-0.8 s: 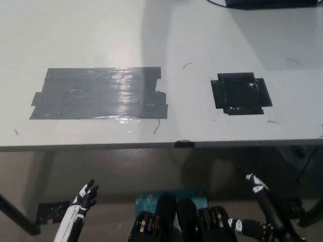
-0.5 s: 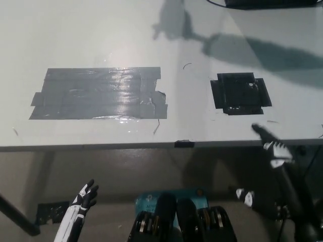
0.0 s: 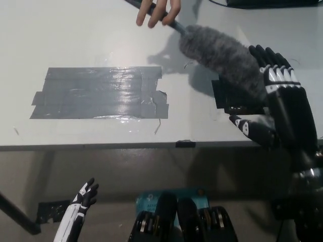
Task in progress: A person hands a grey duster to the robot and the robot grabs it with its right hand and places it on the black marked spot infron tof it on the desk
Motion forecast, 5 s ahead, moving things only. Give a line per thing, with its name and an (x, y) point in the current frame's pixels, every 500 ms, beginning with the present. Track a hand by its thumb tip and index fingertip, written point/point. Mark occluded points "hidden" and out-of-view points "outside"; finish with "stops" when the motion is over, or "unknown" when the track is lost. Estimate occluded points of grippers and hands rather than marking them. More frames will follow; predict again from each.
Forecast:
grey duster: (221, 56) (221, 64) (231, 64) (235, 56) (242, 57) (248, 45) (244, 50) (244, 80) (249, 94) stops
left robot hand: (97, 186)/(93, 178) (98, 183)/(93, 175) (99, 179)/(94, 173) (100, 174)/(96, 167) (102, 173)/(97, 167) (102, 170)/(98, 164) (103, 167)/(98, 161) (103, 166)/(99, 160) (104, 163)/(99, 157) (104, 160)/(100, 154) (104, 172)/(100, 166)
right robot hand: (231, 118)/(251, 47) (226, 110)/(239, 49) (219, 101)/(228, 40) (220, 76)/(227, 18) (233, 73)/(238, 20) (243, 61)/(242, 9) (245, 68)/(239, 27) (245, 97)/(234, 63) (263, 56)/(268, 19) outside (233, 195)/(236, 117)
human hand: (127, 0)/(139, 24) (121, 2)/(137, 30) (129, 0)/(139, 18) (136, 0)/(141, 7) outside outside outside outside outside outside outside

